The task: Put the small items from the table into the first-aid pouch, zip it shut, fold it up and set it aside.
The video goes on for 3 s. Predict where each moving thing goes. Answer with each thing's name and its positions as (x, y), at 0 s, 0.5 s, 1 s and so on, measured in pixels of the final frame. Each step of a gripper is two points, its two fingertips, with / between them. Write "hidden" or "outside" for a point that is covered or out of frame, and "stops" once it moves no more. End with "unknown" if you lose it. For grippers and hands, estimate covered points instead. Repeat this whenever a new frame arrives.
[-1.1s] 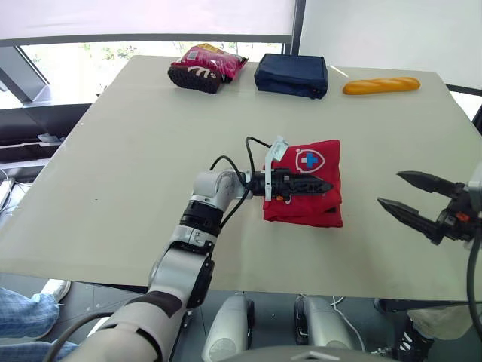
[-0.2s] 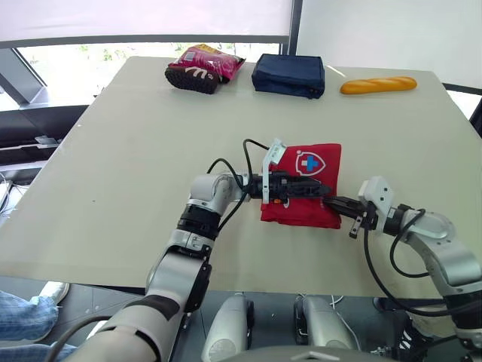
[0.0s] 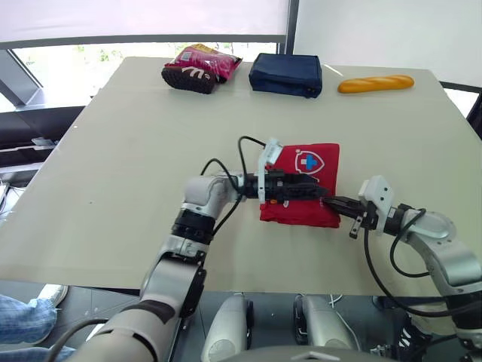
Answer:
red first-aid pouch: (301, 186) (302, 184) (302, 186) (298, 184) (293, 183) (337, 157) (394, 126)
left gripper: (330, 191)/(319, 181) (257, 139)/(264, 173) (242, 137)/(250, 175) (236, 133)/(244, 173) (230, 130)/(237, 171) (225, 114)/(236, 153) (220, 94)/(236, 131)
right gripper: (321, 198)/(322, 201) (328, 149)/(328, 152) (316, 166)/(317, 168) (314, 178)/(315, 180) (312, 189)/(312, 191) (349, 167)/(349, 170) (396, 136)/(395, 140)

